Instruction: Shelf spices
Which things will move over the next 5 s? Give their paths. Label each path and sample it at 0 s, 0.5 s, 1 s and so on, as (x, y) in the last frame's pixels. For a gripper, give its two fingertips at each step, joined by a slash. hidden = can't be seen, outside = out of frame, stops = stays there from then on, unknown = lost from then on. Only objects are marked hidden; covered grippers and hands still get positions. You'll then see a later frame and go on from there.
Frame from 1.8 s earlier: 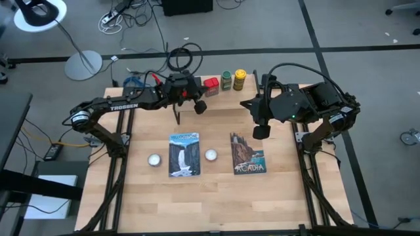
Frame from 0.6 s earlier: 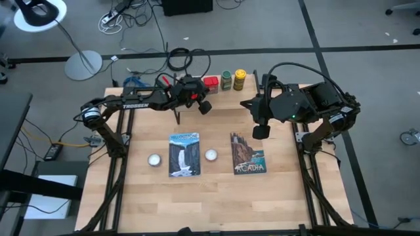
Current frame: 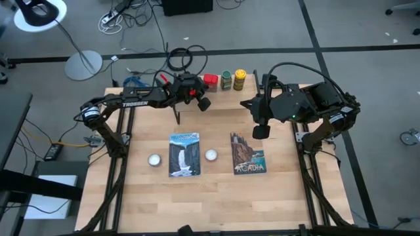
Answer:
robot's left gripper: (209, 87)/(209, 87) (207, 96)/(207, 96) (203, 92)/(203, 92) (200, 90)/(200, 90) (198, 87)/(198, 87) (198, 83)/(198, 83) (180, 77)/(180, 77) (175, 82)/(175, 82) stops
robot's right gripper: (241, 104)/(241, 104) (241, 104)/(241, 104) (241, 104)/(241, 104) (241, 104)/(241, 104) (241, 104)/(241, 104) (239, 104)/(239, 104) (215, 102)/(215, 102) (212, 93)/(212, 93) (212, 89)/(212, 89) (214, 86)/(214, 86) (216, 83)/(216, 83)

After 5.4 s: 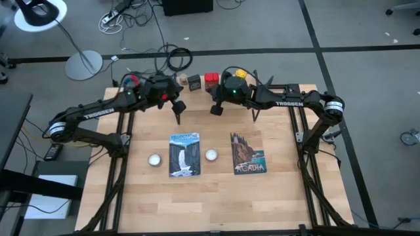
robot's left gripper: (183, 87)/(183, 87) (194, 89)/(194, 89) (194, 87)/(194, 87) (193, 87)/(193, 87) (193, 87)/(193, 87) (192, 87)/(192, 87) (192, 89)/(192, 89) (192, 85)/(192, 85) (169, 82)/(169, 82) (160, 89)/(160, 89) (158, 99)/(158, 99)
robot's right gripper: (207, 89)/(207, 89) (201, 102)/(201, 102) (197, 108)/(197, 108) (198, 110)/(198, 110) (201, 112)/(201, 112) (201, 111)/(201, 111) (201, 111)/(201, 111) (204, 111)/(204, 111) (249, 101)/(249, 101) (229, 99)/(229, 99) (221, 93)/(221, 93)

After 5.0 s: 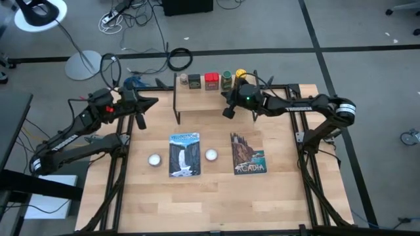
robot's right gripper: (221, 93)/(221, 93) (223, 89)/(223, 89) (224, 87)/(224, 87) (224, 85)/(224, 85) (224, 84)/(224, 84) (220, 87)/(220, 87) (231, 75)/(231, 75) (233, 73)/(233, 73) (234, 72)/(234, 72) (233, 73)/(233, 73) (218, 93)/(218, 93)

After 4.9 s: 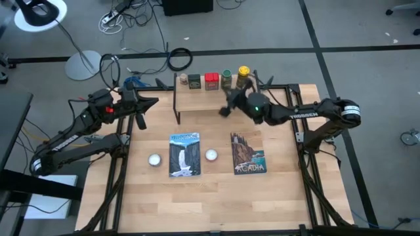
robot's left gripper: (159, 99)/(159, 99) (147, 108)/(147, 108) (142, 120)/(142, 121) (157, 114)/(157, 114) (162, 118)/(162, 118) stops
robot's right gripper: (223, 84)/(223, 84) (237, 115)/(237, 115) (259, 130)/(259, 130) (256, 139)/(256, 139) (254, 132)/(254, 132) (258, 127)/(258, 127) (261, 129)/(261, 129) stops

